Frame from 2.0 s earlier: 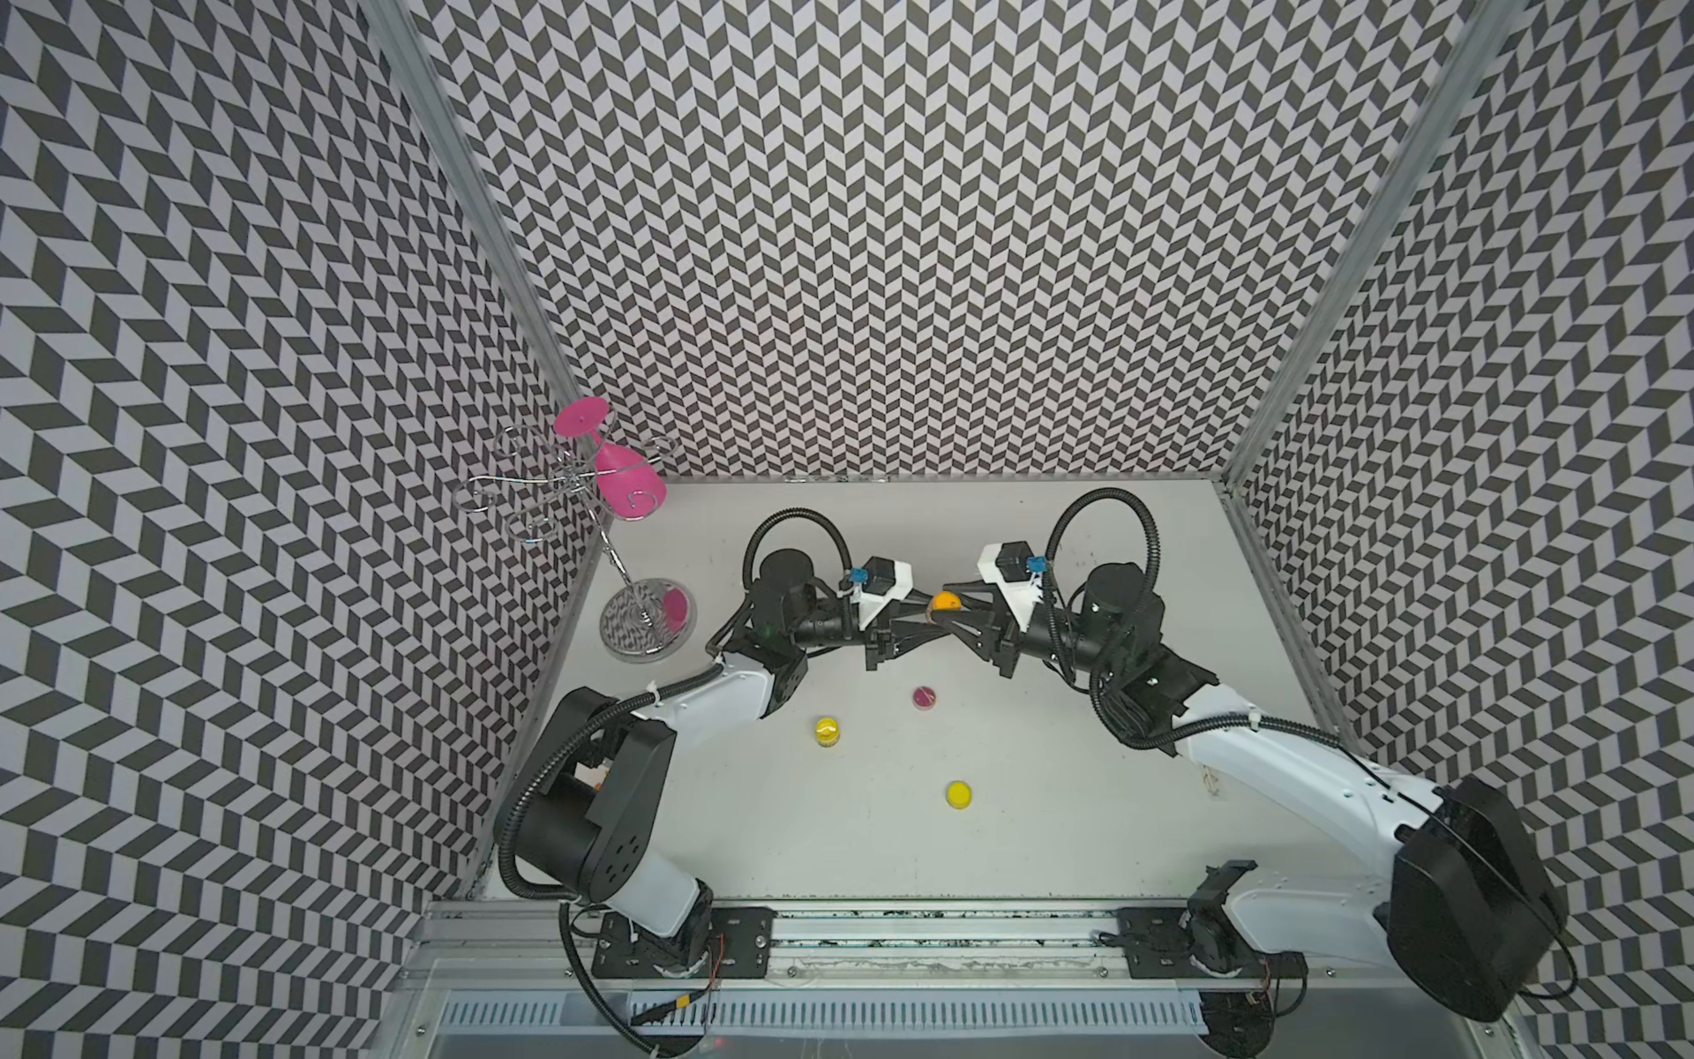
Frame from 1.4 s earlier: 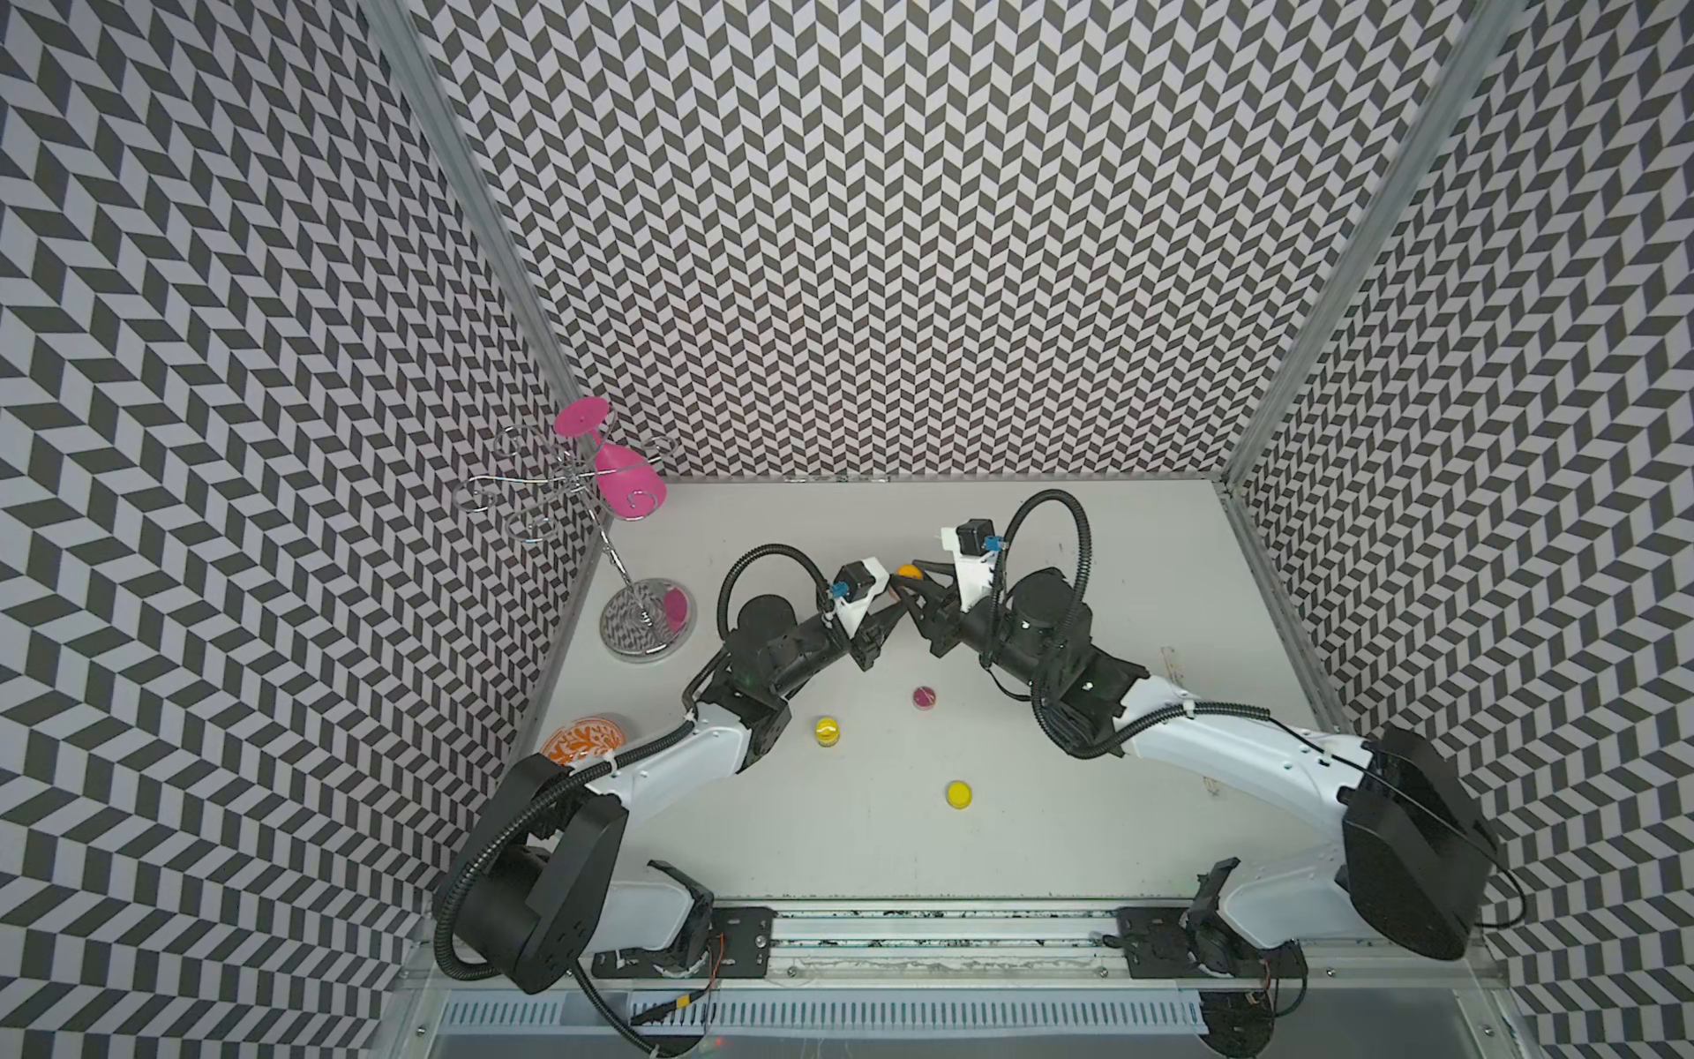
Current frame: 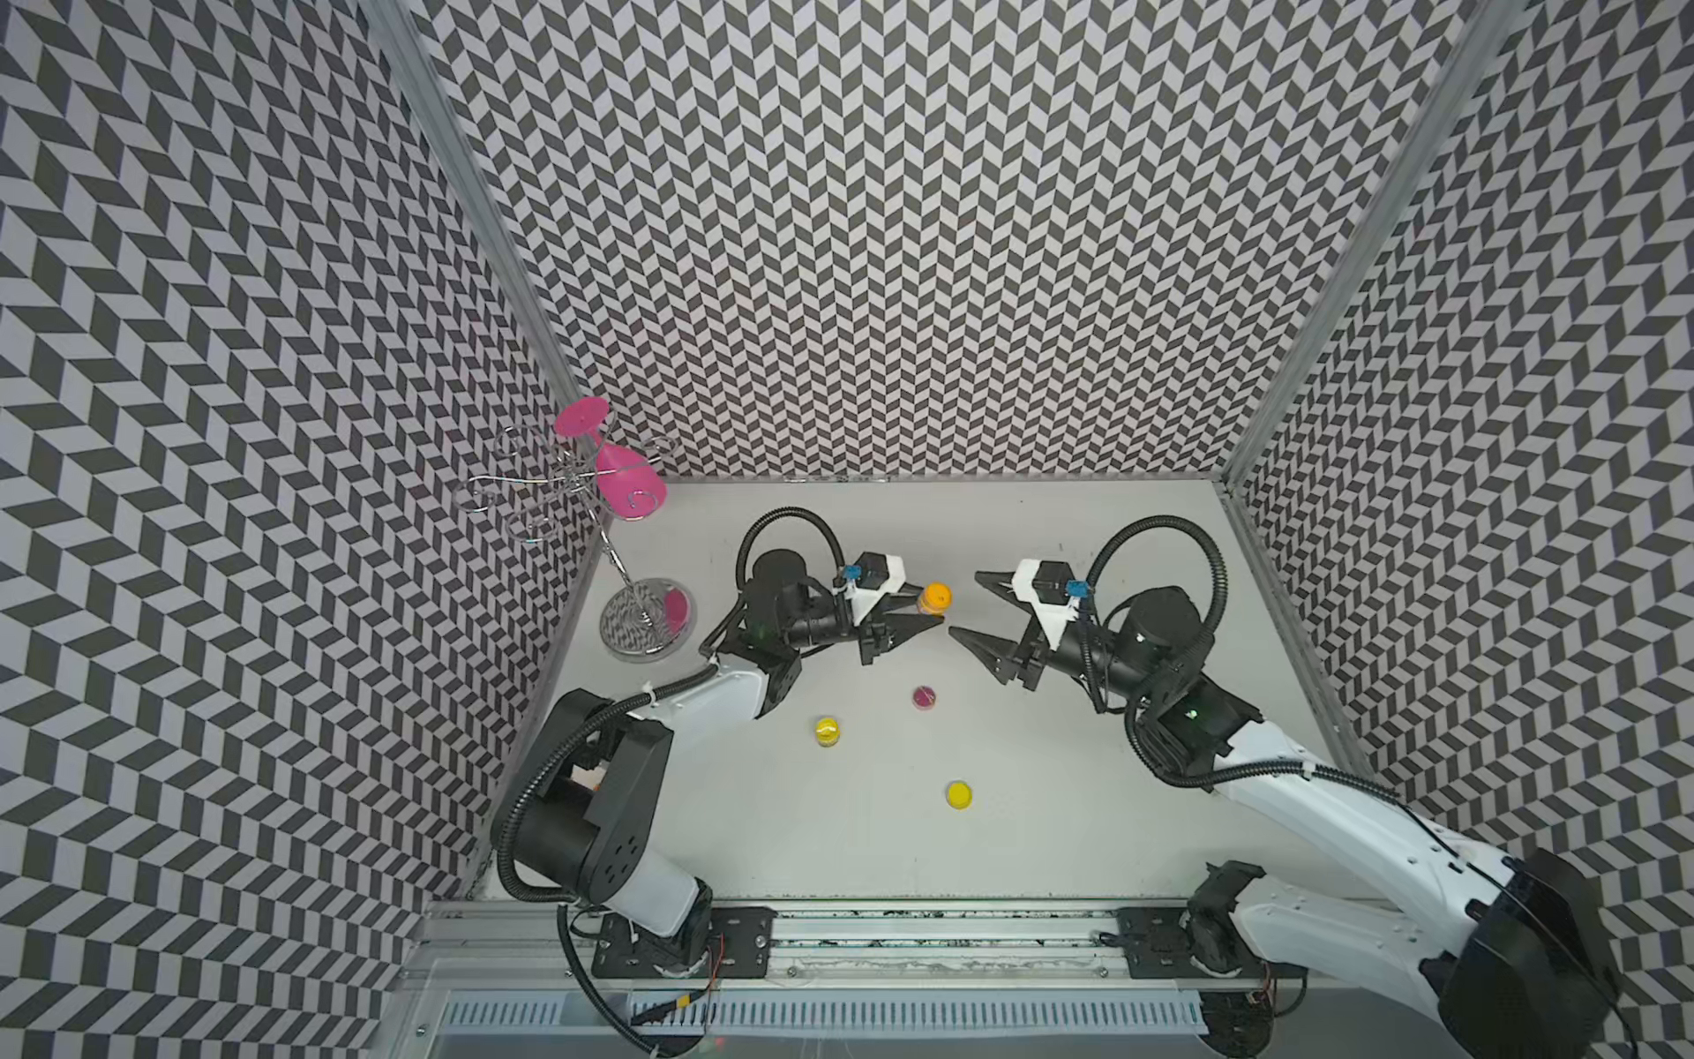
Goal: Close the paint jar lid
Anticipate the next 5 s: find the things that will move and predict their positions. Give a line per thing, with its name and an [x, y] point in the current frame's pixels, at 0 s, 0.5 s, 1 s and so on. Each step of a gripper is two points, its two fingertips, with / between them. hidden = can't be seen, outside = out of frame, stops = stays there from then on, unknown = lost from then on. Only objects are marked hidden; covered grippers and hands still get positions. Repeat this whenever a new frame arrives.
orange paint jar with lid: [934, 598] [939, 607] [940, 609] [930, 598] [918, 585] [903, 574] [878, 557] [879, 546] [918, 582] [932, 607] [934, 610]
left gripper: [932, 590]/[945, 617] [936, 599]/[943, 626] [937, 601]/[942, 627] [926, 593]/[934, 617] [911, 583]/[924, 604] [895, 573]/[911, 590] [869, 553]/[887, 569] [869, 543]/[890, 561] [911, 576]/[928, 601] [927, 598]/[937, 627] [929, 601]/[939, 630]
right gripper: [974, 575]/[948, 627] [945, 581]/[930, 627] [937, 587]/[924, 621] [930, 578]/[915, 606] [921, 566]/[904, 590] [908, 555]/[891, 576] [903, 573]/[878, 593] [960, 586]/[916, 603] [993, 563]/[962, 598] [948, 578]/[935, 627] [934, 588]/[927, 626]

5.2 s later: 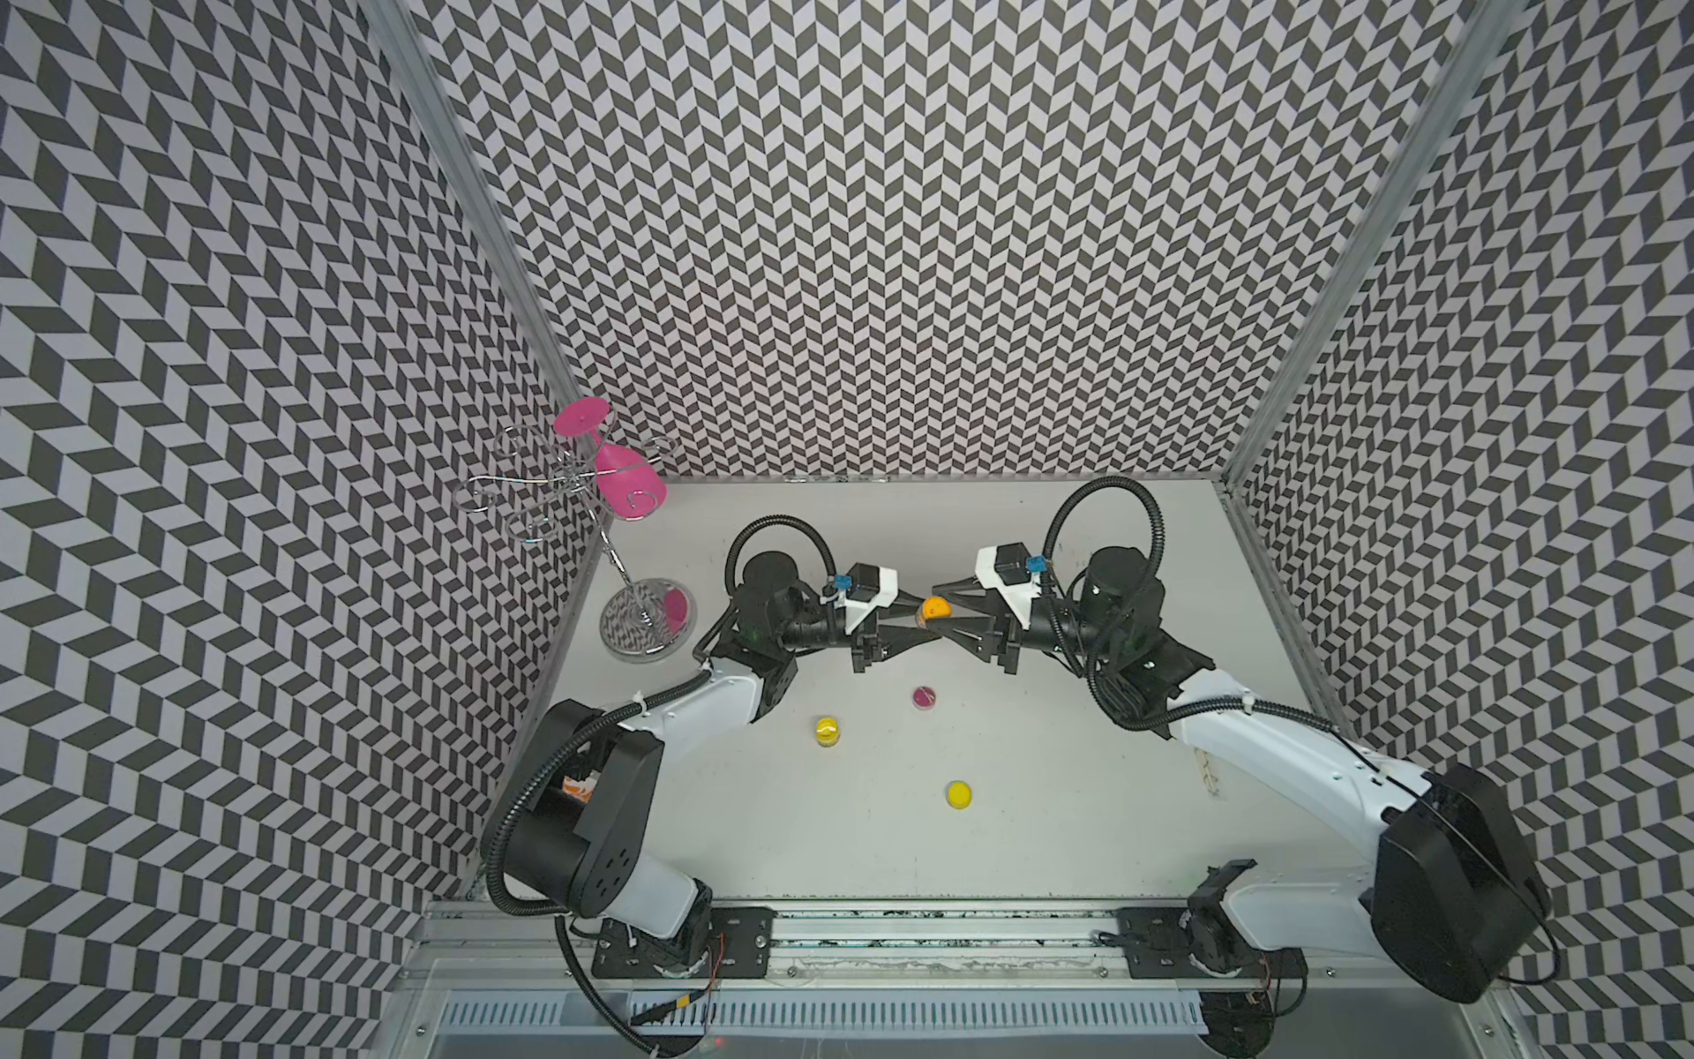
orange paint jar with lid: [934, 609] [918, 591] [901, 574] [889, 561] [887, 546] [917, 574] [934, 604] [933, 604] [927, 595] [921, 586] [891, 572]
left gripper: [929, 601]/[940, 630] [911, 587]/[924, 610] [894, 572]/[909, 590] [881, 561]/[897, 577] [878, 542]/[899, 562] [908, 568]/[930, 593] [929, 596]/[942, 625] [927, 597]/[938, 626] [919, 590]/[932, 616] [911, 583]/[926, 607] [881, 571]/[899, 590]
right gripper: [932, 590]/[926, 622] [918, 574]/[909, 601] [905, 557]/[891, 580] [897, 548]/[879, 561] [971, 561]/[932, 580] [1005, 554]/[964, 589] [964, 560]/[942, 617] [943, 574]/[930, 625] [933, 570]/[920, 610] [923, 566]/[909, 596] [893, 555]/[879, 577]

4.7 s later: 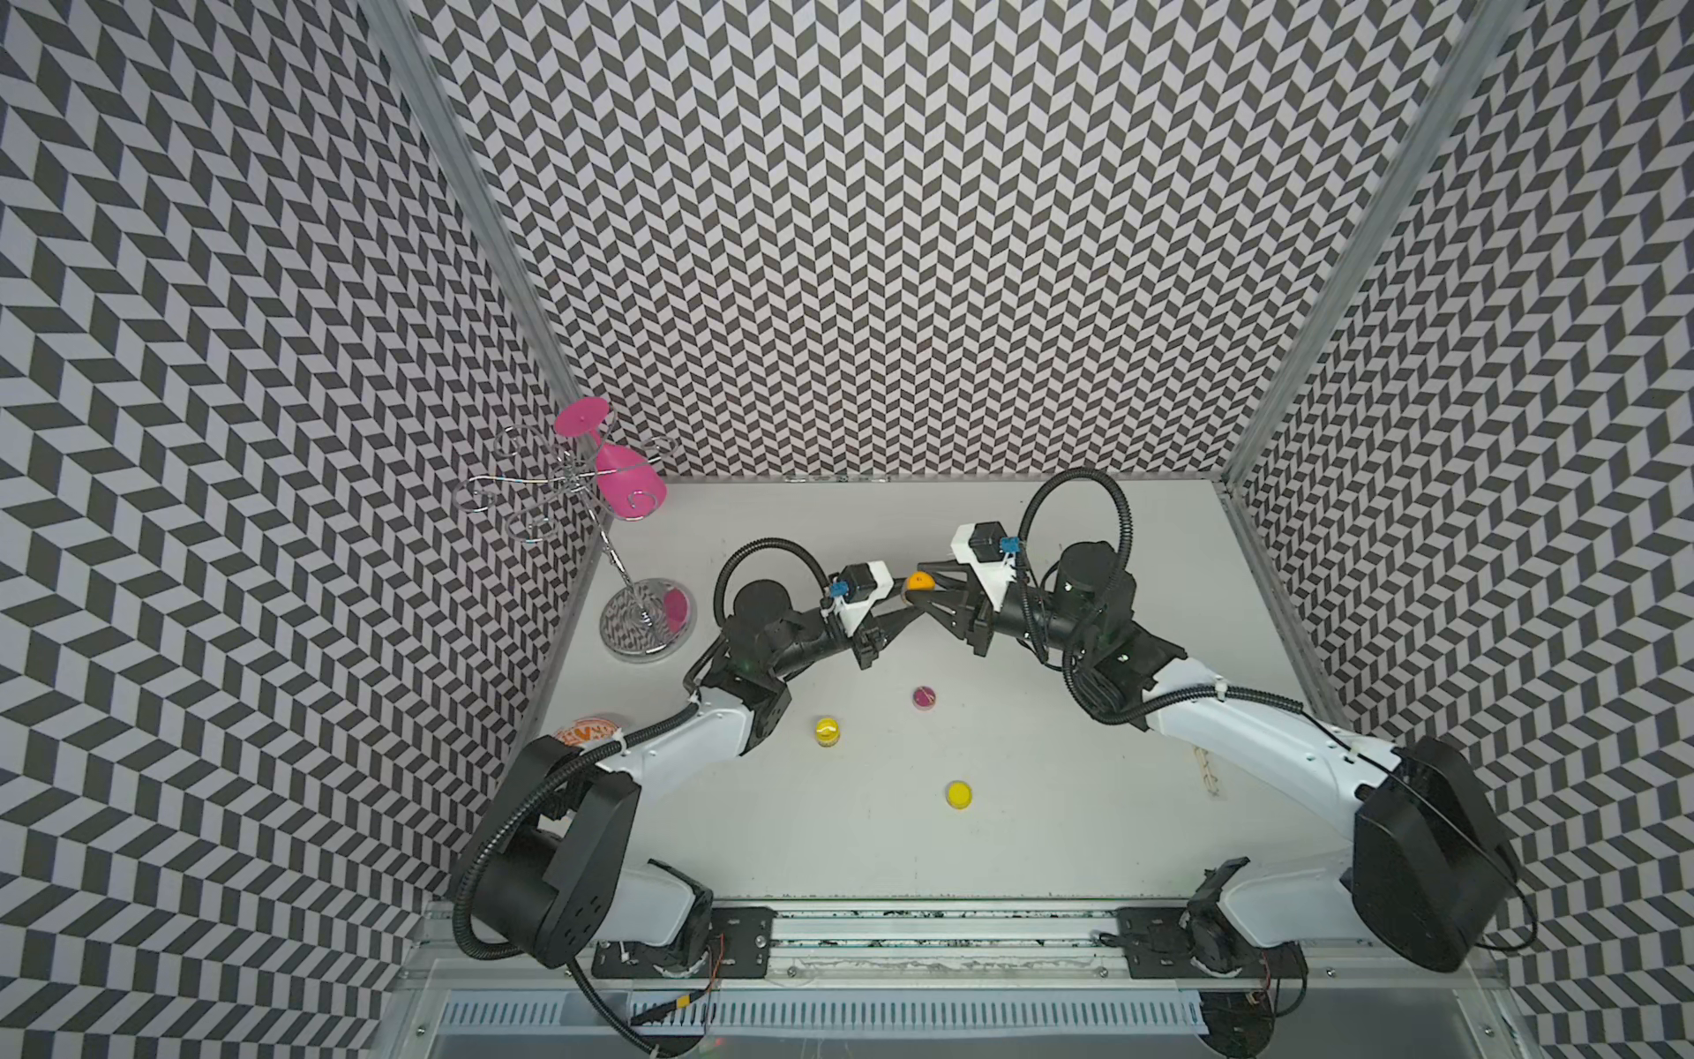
orange paint jar with lid: [918, 582] [872, 565] [865, 554] [867, 544] [888, 565] [920, 606] [929, 612] [926, 609] [916, 585] [950, 559] hidden
left gripper: [908, 580]/[924, 604] [864, 564]/[882, 582] [856, 552]/[876, 568] [857, 540]/[880, 555] [879, 558]/[899, 578] [914, 596]/[929, 624] [921, 604]/[934, 633] [921, 601]/[934, 630] [903, 580]/[921, 606] [887, 529]/[937, 593] [879, 508]/[934, 564]
right gripper: [918, 564]/[905, 590] [877, 548]/[861, 568] [915, 563]/[888, 578] [974, 584]/[932, 596] [980, 588]/[945, 612] [951, 579]/[936, 627] [926, 588]/[918, 630] [921, 588]/[911, 620] [908, 567]/[897, 593] [950, 540]/[926, 559] [1022, 567]/[1003, 569]

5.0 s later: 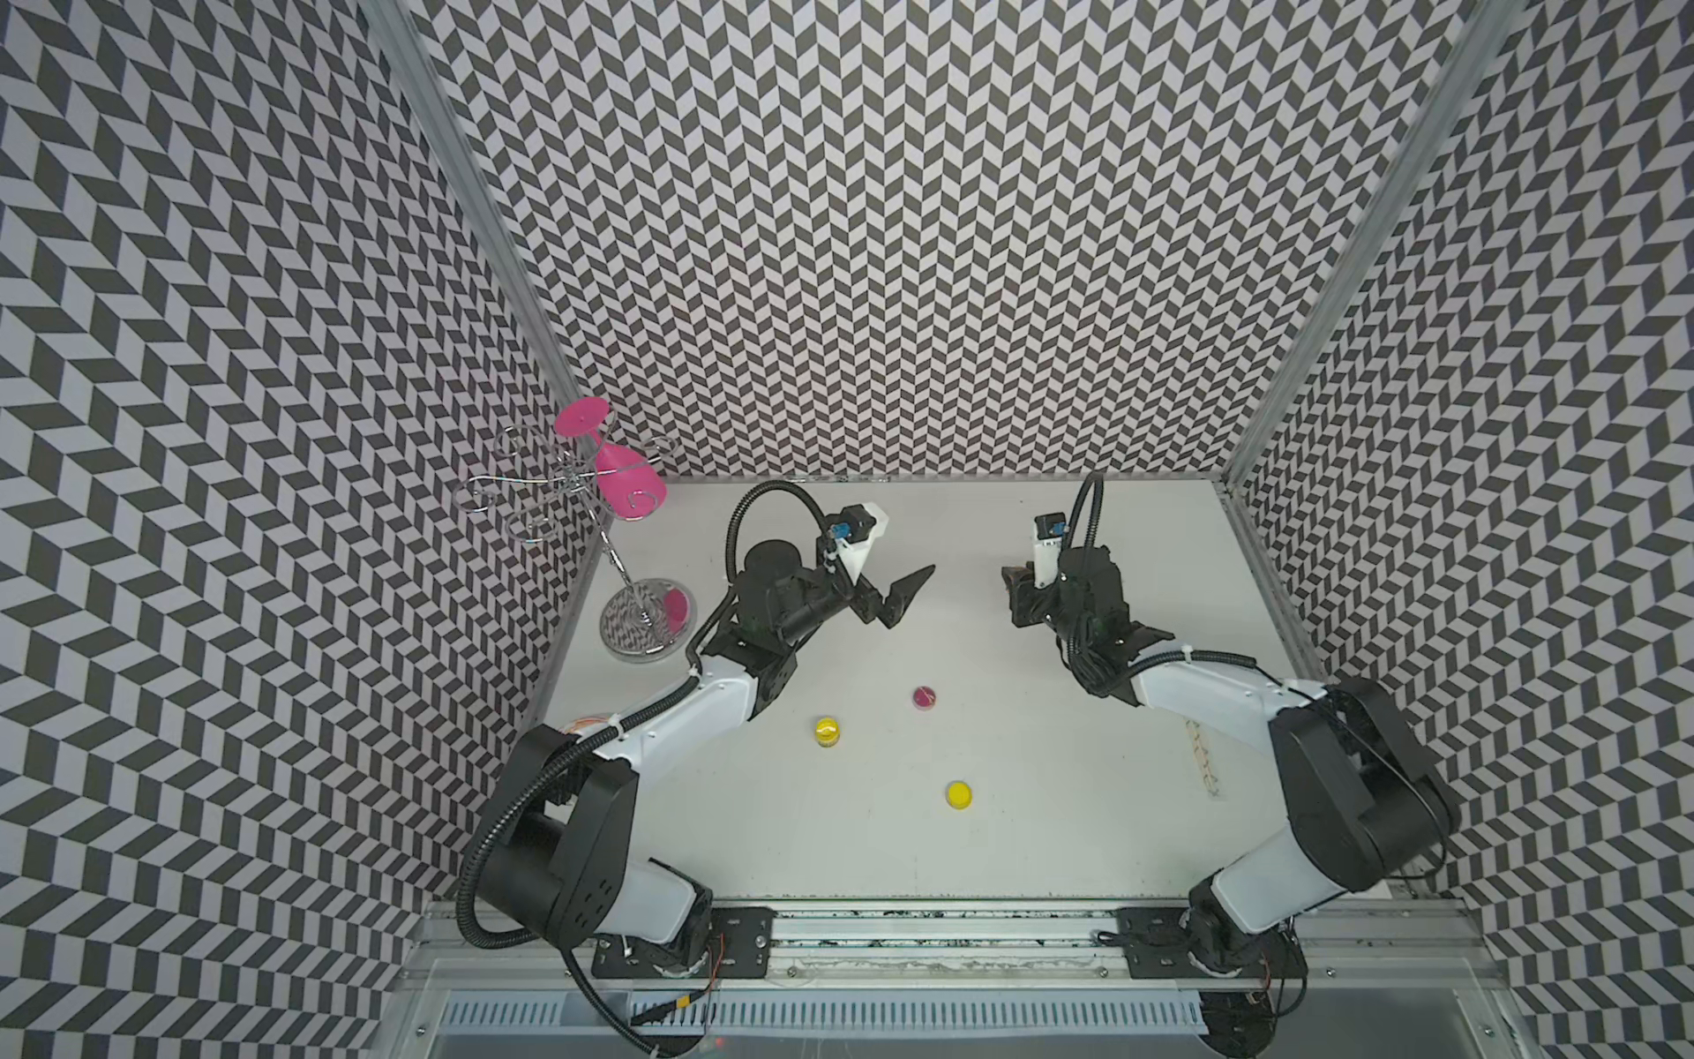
left gripper: [879, 508]/[934, 564] [888, 514]/[942, 572] [898, 520]/[949, 581] [904, 526]/[950, 587] [910, 532]/[950, 593] [916, 537]/[950, 598] [918, 535]/[955, 596] [912, 514]/[958, 577] [862, 506]/[924, 566] [794, 523]/[864, 560] [733, 546]/[805, 560]
right gripper: [1022, 567]/[1003, 569] [1022, 583]/[1003, 586] [1022, 600]/[1003, 603] [1022, 604]/[1002, 606] [1023, 604]/[1001, 605] [1024, 604]/[1000, 604] [1029, 601]/[996, 601] [1030, 571]/[993, 569] [1051, 564]/[995, 568] [949, 586]/[900, 604] [836, 610]/[801, 639]

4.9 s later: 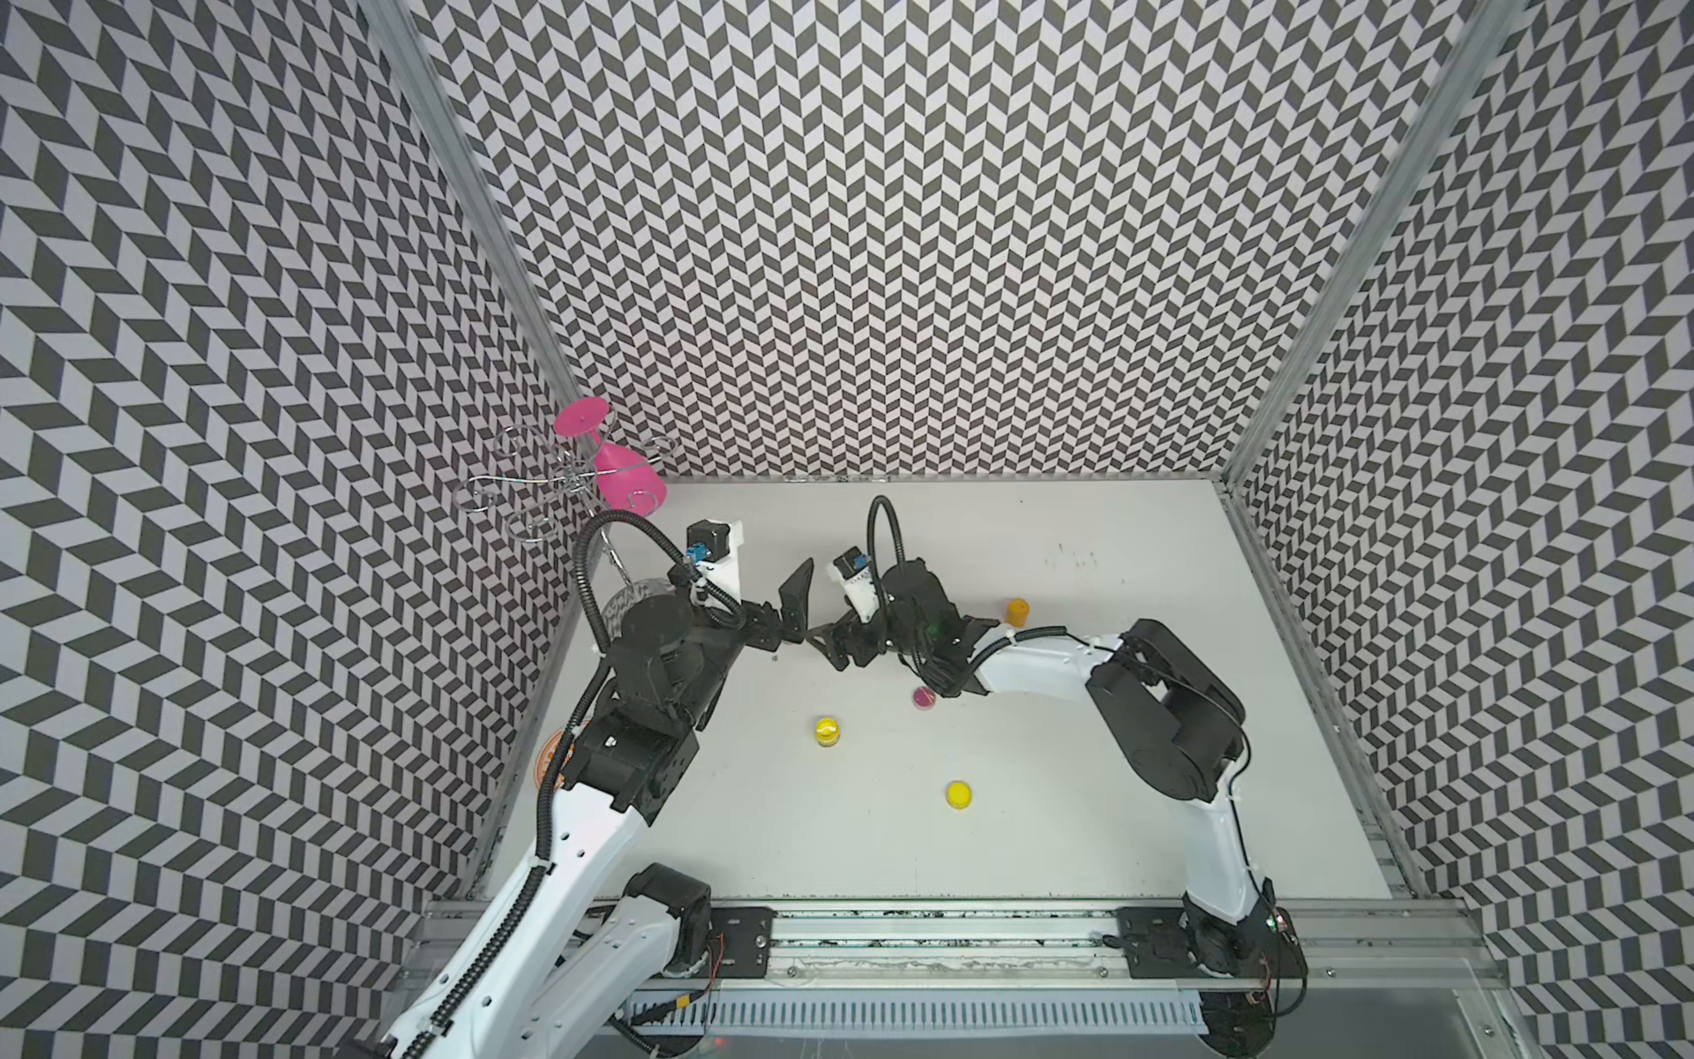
magenta paint jar: hidden [786, 627] [786, 627] [786, 627] [791, 629] [822, 622] [863, 574] [878, 559] [871, 560] [860, 563] [851, 566]
left gripper: [738, 540]/[813, 556] [710, 571]/[775, 576] [708, 586]/[772, 586] [709, 588]/[771, 588] [709, 587]/[771, 585] [717, 579]/[778, 582] [760, 565]/[809, 587] [815, 573]/[856, 607] [828, 568]/[865, 603] stops
right gripper: [842, 609]/[805, 638] [813, 616]/[785, 642] [801, 615]/[779, 641] [797, 616]/[778, 636] [802, 618]/[784, 636] [833, 612]/[814, 630] [874, 567]/[853, 585] [889, 553]/[868, 570] [881, 553]/[858, 573] [870, 555]/[849, 577] [862, 558]/[841, 579]

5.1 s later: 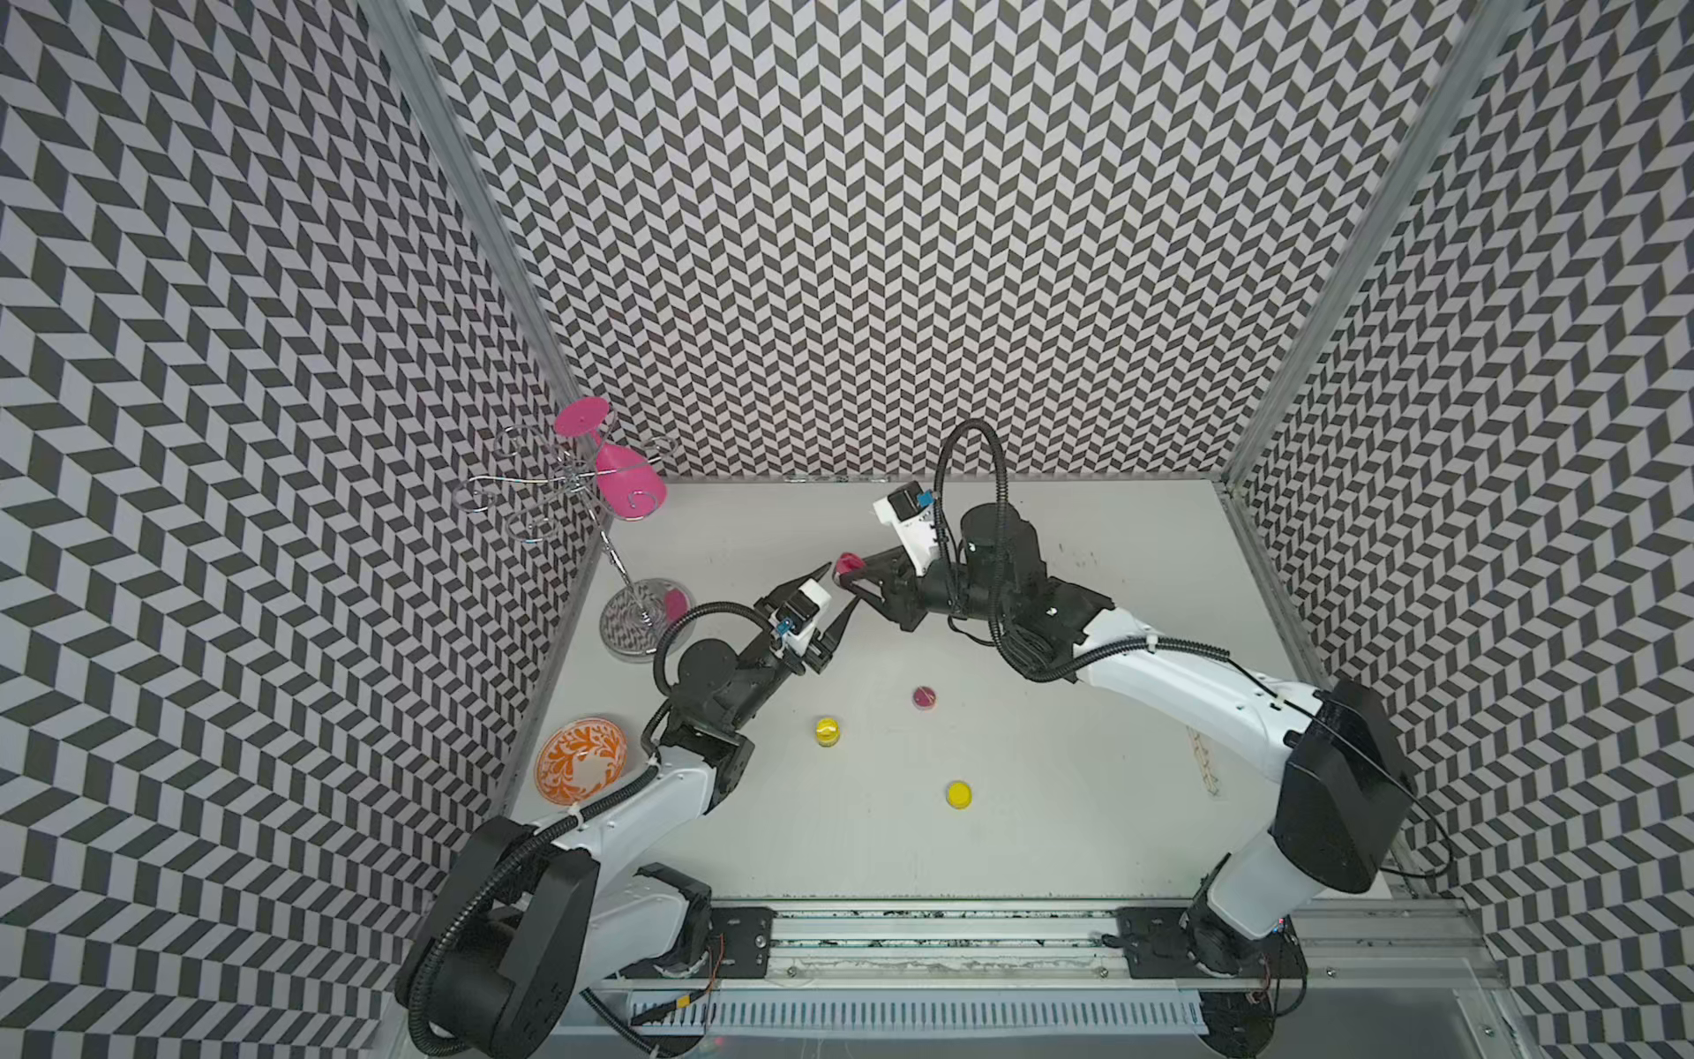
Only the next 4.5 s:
magenta paint jar: [850, 567] [847, 567] [845, 567] [846, 570] [849, 576] [832, 603] [819, 626] stops
left gripper: [831, 561]/[860, 593] [832, 562]/[857, 589] [833, 564]/[853, 584] [834, 565]/[857, 584] [836, 571]/[864, 589] [819, 596]/[850, 616] [806, 618]/[837, 639] stops
right gripper: [860, 559]/[839, 580] [859, 557]/[838, 581] [858, 556]/[837, 582] [890, 557]/[860, 585] [967, 569]/[926, 592] [981, 612]/[944, 630] [967, 657]/[937, 673] [940, 682]/[913, 696] stops

